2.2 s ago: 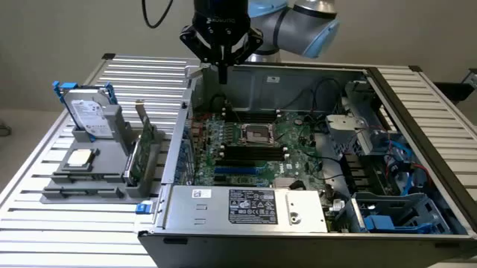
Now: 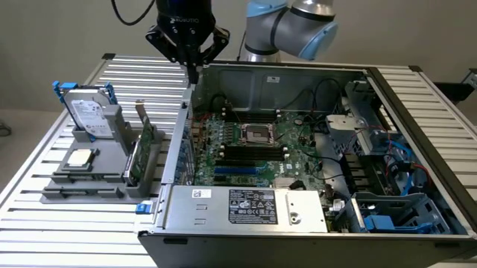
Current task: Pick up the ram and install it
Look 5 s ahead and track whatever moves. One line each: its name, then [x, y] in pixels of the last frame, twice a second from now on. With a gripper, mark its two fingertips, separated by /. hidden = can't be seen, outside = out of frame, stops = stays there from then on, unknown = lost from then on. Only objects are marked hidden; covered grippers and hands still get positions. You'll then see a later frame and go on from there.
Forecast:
gripper: [195, 80]/[195, 80] [181, 81]/[181, 81] [168, 82]/[168, 82] [156, 83]/[156, 83] [144, 85]/[144, 85] [134, 87]/[133, 87] [121, 90]/[120, 90] [108, 95]/[108, 95] [97, 100]/[96, 100] [85, 105]/[85, 105] [74, 111]/[74, 111]

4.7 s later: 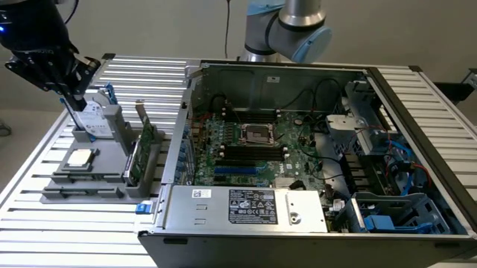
gripper: [81, 107]/[80, 107] [70, 113]/[70, 113] [61, 119]/[61, 119] [59, 120]/[59, 120] stops

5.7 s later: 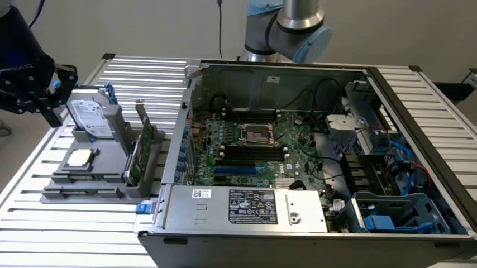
gripper: [57, 123]/[57, 123] [58, 124]/[57, 124] [58, 126]/[58, 126] [59, 128]/[58, 128] [59, 130]/[59, 130] [60, 131]/[60, 132] [61, 133]/[60, 134] [61, 135]/[61, 135] [63, 136]/[63, 136] [65, 137]/[65, 138] [66, 139]/[66, 139]

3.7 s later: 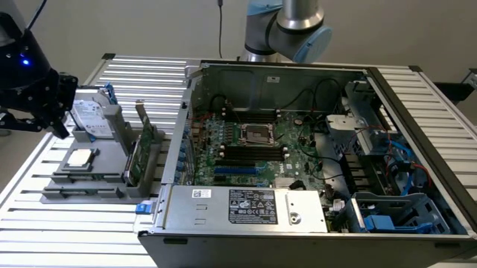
gripper: [62, 135]/[61, 136] [64, 137]/[64, 137] [66, 138]/[66, 138] [67, 139]/[67, 140] [68, 141]/[68, 141] [67, 142]/[67, 142] [67, 143]/[63, 149] [66, 151]/[60, 161] [66, 158]/[61, 168] [68, 161]/[63, 171] [69, 166]/[65, 176]

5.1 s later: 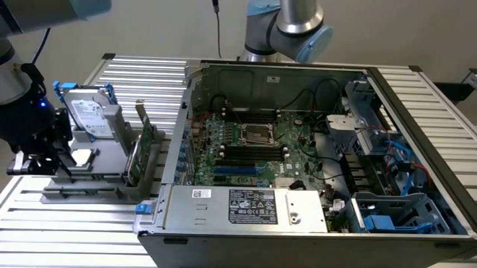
gripper: [69, 166]/[65, 176] [71, 170]/[67, 180] [73, 173]/[69, 183] [75, 176]/[71, 186] [77, 179]/[74, 188] [79, 181]/[76, 191] [81, 184]/[78, 193] stops

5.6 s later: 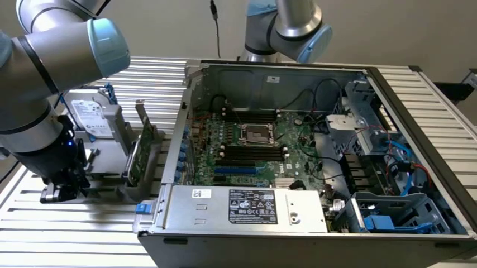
green RAM stick: [83, 191] [83, 191] [83, 191] [84, 191] [84, 190] [84, 188] [82, 184] [80, 178] [78, 172] [76, 166] [73, 160]
gripper: [83, 188]/[80, 198] [83, 189]/[81, 197] [82, 192]/[82, 194] [82, 192]/[82, 194] [82, 191]/[81, 194] [81, 189]/[80, 191] [77, 185]/[76, 187] [73, 179]/[72, 181] [68, 172]/[66, 175] [62, 165]/[61, 168] [58, 159]/[56, 162]

